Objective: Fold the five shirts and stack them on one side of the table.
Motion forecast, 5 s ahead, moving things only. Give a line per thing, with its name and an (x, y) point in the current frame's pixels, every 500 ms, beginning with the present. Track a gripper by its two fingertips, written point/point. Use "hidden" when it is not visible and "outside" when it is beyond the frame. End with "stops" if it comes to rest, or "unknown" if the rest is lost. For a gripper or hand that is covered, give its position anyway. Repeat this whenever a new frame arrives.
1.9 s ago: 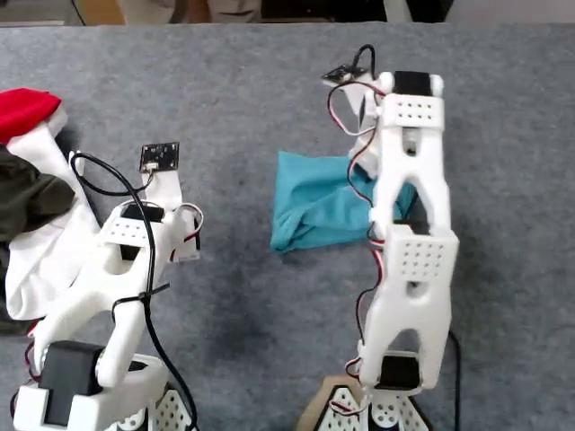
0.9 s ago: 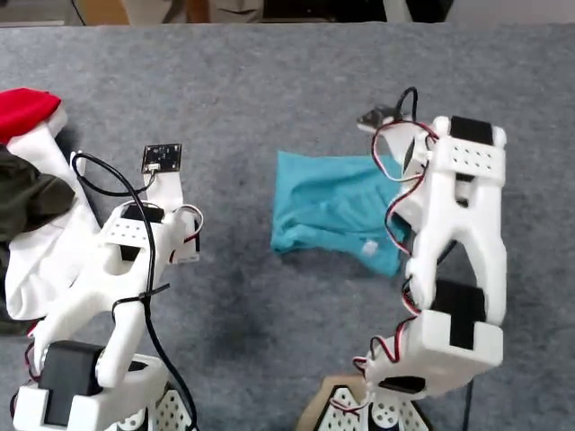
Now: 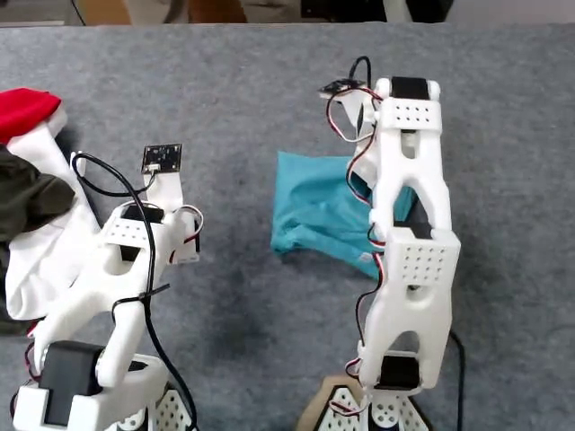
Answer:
teal shirt: (343, 208) (343, 209) (343, 211) (343, 212) (343, 212) (343, 212) (344, 205) (340, 198) stops
left gripper: (166, 260)/(176, 260) (166, 260)/(176, 260) (166, 260)/(176, 260) (166, 260)/(176, 260) (166, 260)/(176, 260) (166, 260)/(176, 260) (166, 260)/(176, 260) (166, 260)/(176, 260) (166, 260)/(176, 260) (187, 224)/(198, 224) (221, 205)/(231, 205)
right gripper: (370, 197)/(377, 192) (375, 199)/(382, 195) (386, 223)/(393, 218) (394, 224)/(402, 219) (399, 200)/(406, 195) (396, 193)/(403, 189) (394, 175)/(401, 171) (387, 158)/(394, 154) (388, 152)/(395, 147) (411, 170)/(419, 165) (412, 196)/(419, 191)

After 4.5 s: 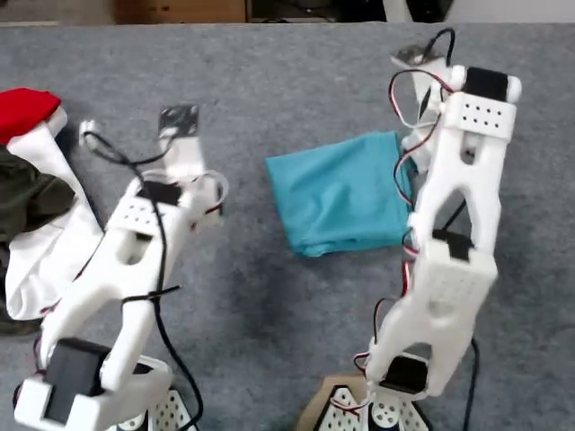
left gripper: (187, 224)/(198, 224) (221, 205)/(231, 205) (255, 186)/(265, 186) (282, 176)/(291, 177) (288, 193)/(297, 195) (287, 217)/(296, 219) (279, 221)/(288, 222) (269, 198)/(278, 198) (270, 180)/(279, 180) (272, 176)/(281, 176) (266, 169)/(275, 169)
right gripper: (411, 170)/(419, 165) (412, 196)/(419, 191) (413, 222)/(420, 217) (414, 216)/(421, 211) (414, 177)/(421, 173) (410, 162)/(417, 157) (410, 159)/(417, 155) (417, 143)/(424, 138) (412, 163)/(420, 159) (399, 218)/(406, 214) (414, 223)/(421, 219)

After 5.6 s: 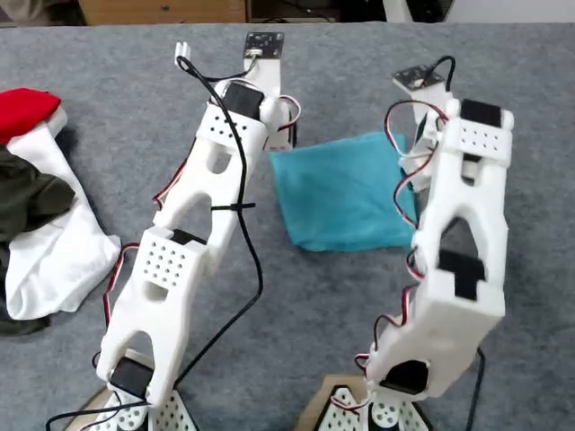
teal shirt: (347, 193) (347, 193) (351, 193) (355, 193) (424, 247) (493, 301) (542, 339) (557, 355) stops
left gripper: (261, 156)/(284, 156) (263, 181)/(292, 178) (277, 175)/(296, 172) (291, 169)/(299, 167) (360, 221)/(368, 222) (429, 274)/(437, 277) (475, 308)/(482, 312) (459, 304)/(482, 321) (414, 254)/(429, 262) (255, 140)/(272, 141) (50, 167)/(70, 156)
right gripper: (408, 190)/(423, 180) (387, 195)/(410, 179) (397, 189)/(411, 179) (406, 184)/(413, 180) outside outside outside outside outside (494, 266)/(514, 251) (419, 242)/(438, 228)

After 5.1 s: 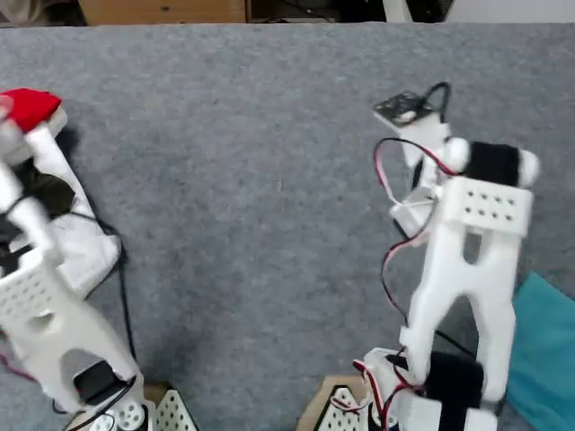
dark olive shirt: (18, 215) (16, 219) (19, 211) (112, 193) (193, 202) (228, 228) (234, 233) (241, 230) (280, 215) (318, 203) (322, 203)
white shirt: (49, 229) (49, 229) (50, 228) (62, 214) (71, 206) (72, 206) (72, 207) (53, 211) (22, 217) (29, 222) (36, 228)
left gripper: (7, 180)/(27, 165) outside (0, 163)/(6, 156) (125, 154)/(135, 150) (161, 154)/(180, 148) (83, 166)/(111, 152) (61, 212)/(90, 196) (39, 223)/(47, 216) outside outside (3, 234)/(15, 222)
right gripper: (400, 236)/(420, 222) (394, 226)/(414, 212) (391, 230)/(411, 216) (411, 239)/(430, 225) (403, 243)/(423, 228) (367, 242)/(388, 227) (287, 227)/(308, 213) (285, 207)/(302, 195) (341, 163)/(349, 158) (384, 151)/(396, 142) (332, 180)/(352, 164)

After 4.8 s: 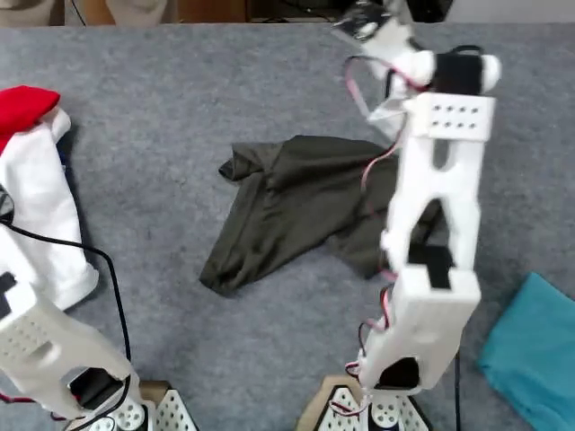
dark olive shirt: (322, 203) (322, 203) (322, 203) (322, 203) (318, 189) (314, 174) (310, 160) (254, 157) (222, 157) (304, 163) (364, 179)
left gripper: (3, 232)/(11, 221) (4, 238)/(21, 223) outside outside outside outside outside outside (69, 272)/(88, 259) (75, 266)/(95, 253) (129, 241)/(153, 230)
right gripper: (377, 144)/(398, 128) (265, 233)/(284, 218) (216, 295)/(223, 269) (208, 298)/(213, 279) (219, 219)/(226, 204) (230, 139)/(239, 128) (242, 59)/(252, 52) (198, 39)/(209, 32) (194, 21)/(206, 14) (370, 26)/(379, 20) (518, 106)/(524, 100)

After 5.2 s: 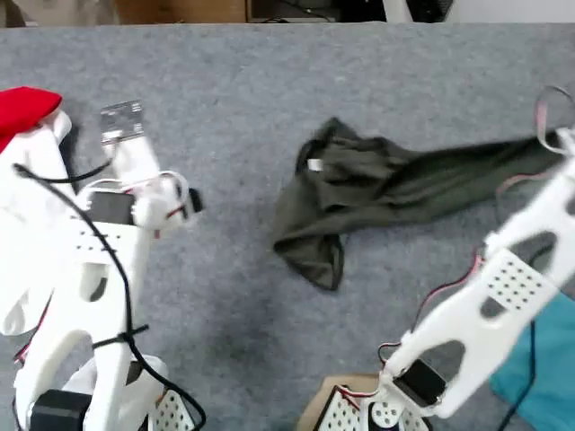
dark olive shirt: (381, 189) (397, 198) (372, 192) (346, 186) (297, 187) (277, 187) (287, 184) (340, 169) (340, 169) (341, 167) (367, 154)
left gripper: (162, 226)/(189, 218) (252, 233)/(291, 234) (243, 203)/(268, 203) (235, 172)/(245, 171) (179, 147)/(203, 143) (128, 151)/(160, 145) (139, 172)/(162, 167) (190, 176)/(197, 171) (185, 171)/(191, 165) (181, 173)/(187, 167) (164, 164)/(177, 154)
right gripper: (566, 154)/(571, 148) outside outside (483, 155)/(503, 142) (338, 169)/(359, 154) (265, 167)/(281, 153) (301, 153)/(309, 149) (376, 136)/(384, 134) (372, 141)/(380, 139) (385, 136)/(393, 135) (422, 127)/(430, 127)

